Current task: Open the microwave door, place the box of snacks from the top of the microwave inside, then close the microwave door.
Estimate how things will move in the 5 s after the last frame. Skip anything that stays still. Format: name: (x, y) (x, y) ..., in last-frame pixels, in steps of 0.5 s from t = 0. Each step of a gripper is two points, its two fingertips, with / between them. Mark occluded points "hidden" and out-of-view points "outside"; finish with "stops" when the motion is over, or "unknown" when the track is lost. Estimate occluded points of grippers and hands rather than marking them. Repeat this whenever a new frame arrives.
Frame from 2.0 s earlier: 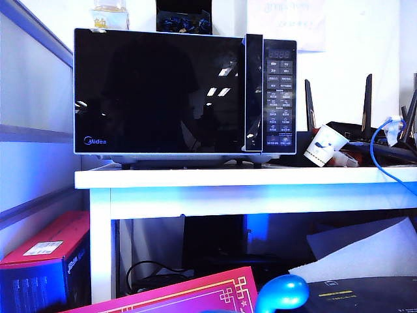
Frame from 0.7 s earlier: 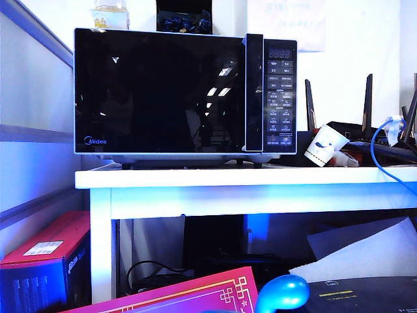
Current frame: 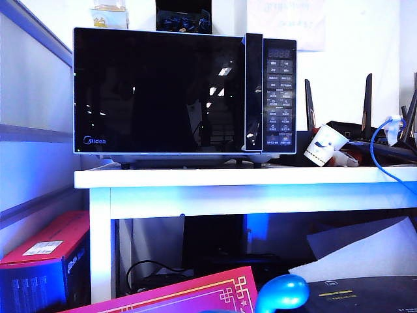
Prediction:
robot's left gripper: outside outside outside outside outside (94, 3)/(135, 7) (90, 17)/(131, 20) (94, 27)/(134, 29) (94, 27)/(135, 29) (98, 28)/(132, 30) (102, 28)/(129, 30)

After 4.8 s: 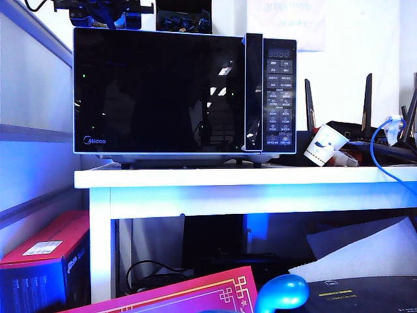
clear snack box: (109, 13) (109, 13) (110, 13) (111, 11) (124, 5) hidden hidden hidden hidden hidden hidden
robot's left gripper: (102, 28)/(129, 30) (102, 26)/(129, 28) (104, 25)/(132, 28) (105, 24)/(131, 27) outside outside outside outside outside stops
robot's right gripper: outside outside outside outside outside outside outside outside (269, 30)/(270, 30) (243, 59)/(274, 64) (238, 66)/(268, 70)

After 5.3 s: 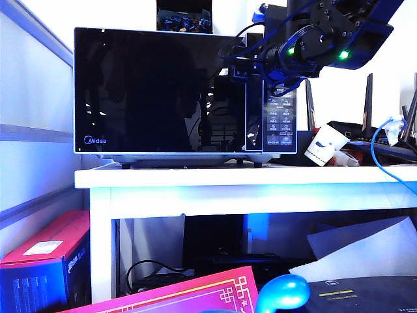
black microwave door: (167, 93) (167, 93) (167, 93) (168, 92) (169, 91) (169, 91) (169, 90) (168, 88) (167, 86) (166, 84) (165, 81)
robot's right gripper: (235, 71)/(265, 74) (243, 74)/(260, 76) (238, 79)/(254, 81) (239, 80)/(252, 81) (242, 78)/(256, 79) (237, 71)/(257, 73) (236, 37)/(257, 40) (230, 28)/(249, 36) (227, 21)/(245, 30) (219, 12)/(236, 26) outside/(240, 11)

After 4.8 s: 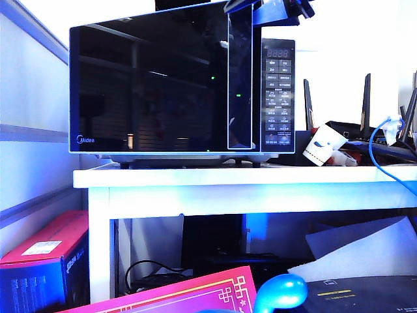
black microwave door: (166, 82) (164, 80) (161, 79) (158, 78) (150, 77) (150, 78) (154, 79) (154, 79) (152, 79) (140, 78) (96, 78)
robot's right gripper: (220, 0)/(236, 17) outside/(237, 4) outside outside outside outside outside outside/(242, 5) outside/(220, 0) outside outside

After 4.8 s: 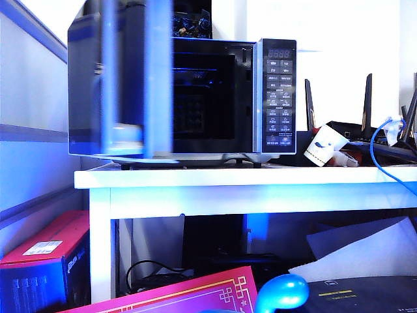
black microwave door: (121, 78) (49, 78) (42, 79) stops

